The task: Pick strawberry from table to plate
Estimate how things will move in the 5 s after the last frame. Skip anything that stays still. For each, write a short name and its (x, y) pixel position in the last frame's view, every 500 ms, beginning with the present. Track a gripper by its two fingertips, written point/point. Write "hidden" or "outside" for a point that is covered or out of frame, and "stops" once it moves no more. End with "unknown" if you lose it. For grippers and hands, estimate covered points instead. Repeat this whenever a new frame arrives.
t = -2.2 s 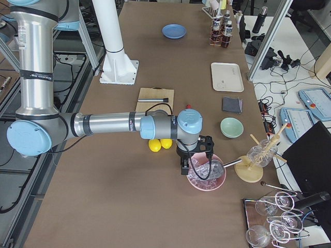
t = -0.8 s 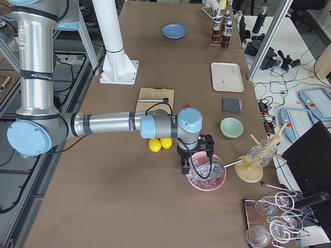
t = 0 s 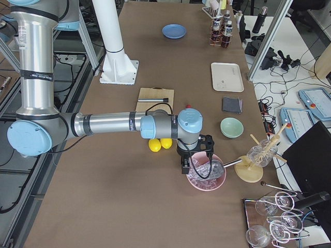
blue plate: (174, 31) (174, 31) (174, 31) (174, 31) (174, 31) (174, 31) (174, 31) (178, 34) (183, 38) (184, 48) (184, 61)
robot's left gripper: outside outside/(186, 2) (188, 6)/(184, 9) (182, 15)/(179, 18) (178, 23)/(175, 25) (177, 24)/(174, 27) (176, 27)/(174, 28) (175, 29)/(175, 29) (182, 33)/(182, 33) (190, 44)/(190, 44) (187, 59)/(187, 59)
robot's right gripper: (184, 153)/(184, 171) (187, 149)/(188, 167) (189, 142)/(191, 158) (187, 138)/(188, 154) stops

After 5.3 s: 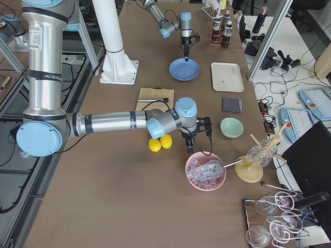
red strawberry: hidden hidden hidden (188, 107) (188, 107) (188, 107) (188, 107) (188, 101) (189, 90) (188, 82) (187, 77)
robot's left gripper: (186, 63)/(185, 63) (187, 63)/(186, 64) (195, 45)/(193, 48) (204, 21)/(201, 24) (199, 2)/(197, 5) outside stops
robot's right gripper: (189, 135)/(191, 150) (192, 127)/(193, 142) (194, 116)/(196, 129) (191, 106)/(191, 117) (187, 100)/(188, 110) (186, 101)/(187, 110) (187, 103)/(188, 111) (188, 105)/(188, 108) (191, 93)/(191, 96) (189, 78)/(188, 81) (186, 72)/(185, 74)

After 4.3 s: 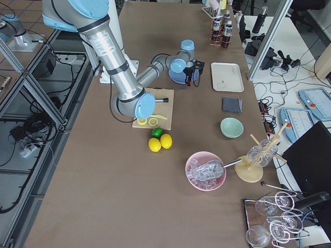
red strawberry: (189, 83) (187, 79) (185, 74) stops
robot's right gripper: (190, 83)/(189, 86) (186, 73)/(185, 76) (185, 71)/(184, 74) (184, 72)/(184, 75) (186, 69)/(184, 75) (193, 67)/(190, 75) (203, 82)/(202, 91) (206, 111)/(210, 122) (197, 146)/(203, 162) (191, 160)/(194, 178) (186, 165)/(189, 184)

